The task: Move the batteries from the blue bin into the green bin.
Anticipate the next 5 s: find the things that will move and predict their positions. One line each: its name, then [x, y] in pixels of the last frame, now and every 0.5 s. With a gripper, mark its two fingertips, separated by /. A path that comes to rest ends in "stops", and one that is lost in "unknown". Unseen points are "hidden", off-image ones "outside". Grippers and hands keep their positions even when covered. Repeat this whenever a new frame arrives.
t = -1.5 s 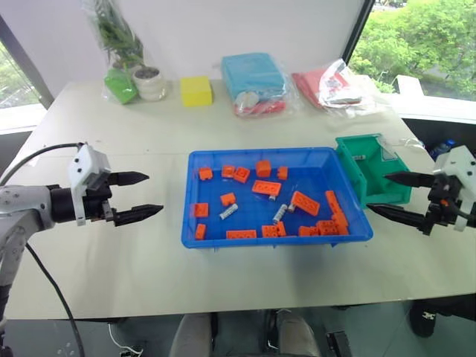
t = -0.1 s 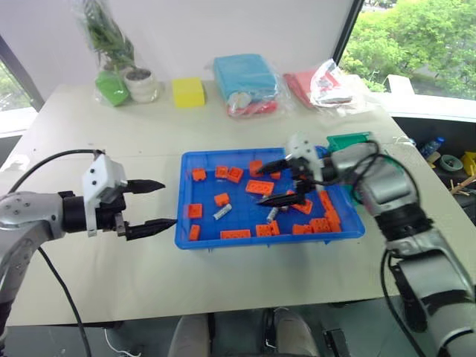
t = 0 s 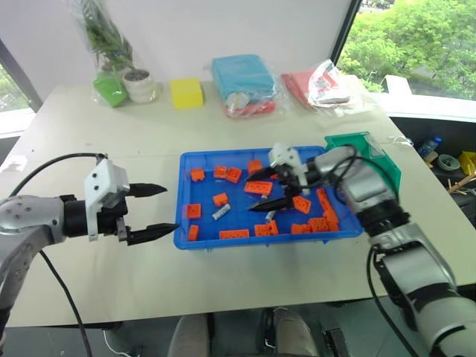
silver battery: [221, 212] [221, 212] [221, 212] [318, 141] [356, 172] hidden hidden hidden hidden [358, 183] hidden
long orange brick: [258, 187] hidden hidden [261, 188] [257, 188] [260, 187] [258, 187] [258, 187] [257, 187] [240, 184] [219, 196]
small orange brick: [220, 199] [216, 200] [212, 201] stops
left gripper: [167, 190]/[180, 225] [167, 188]/[180, 224] [166, 186]/[180, 223] [174, 184]/[187, 219] [183, 176]/[194, 211] [186, 175]/[196, 210] [181, 177]/[194, 213] [181, 172]/[194, 208] [179, 169]/[193, 204] [178, 168]/[191, 204] [183, 170]/[196, 206]
right gripper: [245, 179]/[248, 209] [236, 192]/[237, 212] [226, 204]/[226, 214] [325, 140]/[319, 147] [364, 127]/[348, 141] [268, 163]/[257, 187] [263, 173]/[251, 193] [261, 177]/[253, 191] [262, 178]/[254, 195] [250, 176]/[237, 190] [253, 170]/[239, 191]

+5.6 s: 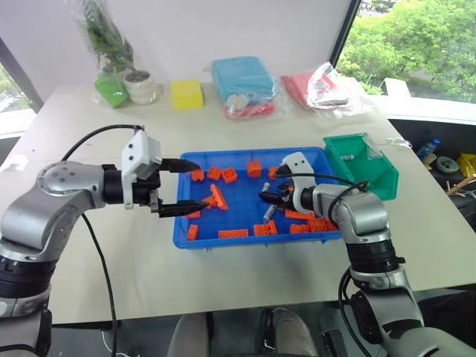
silver battery: [265, 190] [264, 192] [316, 175] [365, 163] [360, 187] hidden hidden hidden hidden hidden [366, 184]
silver battery: [270, 212] [270, 212] [271, 212] [271, 212] [270, 212] [271, 212] [264, 199] hidden hidden hidden hidden
left gripper: [201, 167]/[210, 204] [200, 167]/[210, 204] [203, 165]/[213, 201] [206, 163]/[216, 198] [207, 163]/[217, 199] [206, 170]/[216, 207] [204, 170]/[215, 208] [206, 168]/[217, 205] [211, 167]/[221, 203] [213, 165]/[224, 201] [209, 164]/[221, 201]
right gripper: [276, 187]/[258, 194] [266, 185]/[254, 191] [315, 170]/[306, 174] [354, 150]/[345, 156] [296, 156]/[293, 177] [269, 196]/[277, 216] [262, 192]/[265, 204] [273, 182]/[266, 190] [295, 177]/[282, 185] [308, 180]/[289, 187] [290, 199]/[276, 203]

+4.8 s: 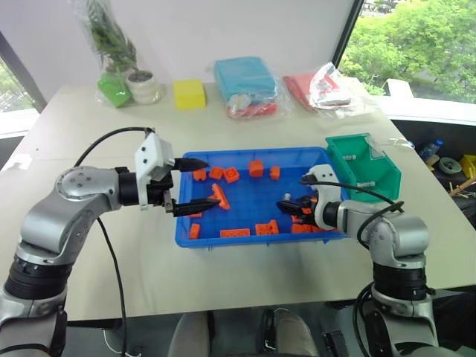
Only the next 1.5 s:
silver battery: [286, 202] [281, 201] [356, 145] [363, 177]
left gripper: [209, 165]/[221, 201] [209, 163]/[220, 200] [206, 161]/[218, 197] [197, 161]/[208, 196]
right gripper: [295, 199]/[276, 203] [284, 199]/[277, 203] [357, 146]/[350, 150] [378, 143]/[363, 161]

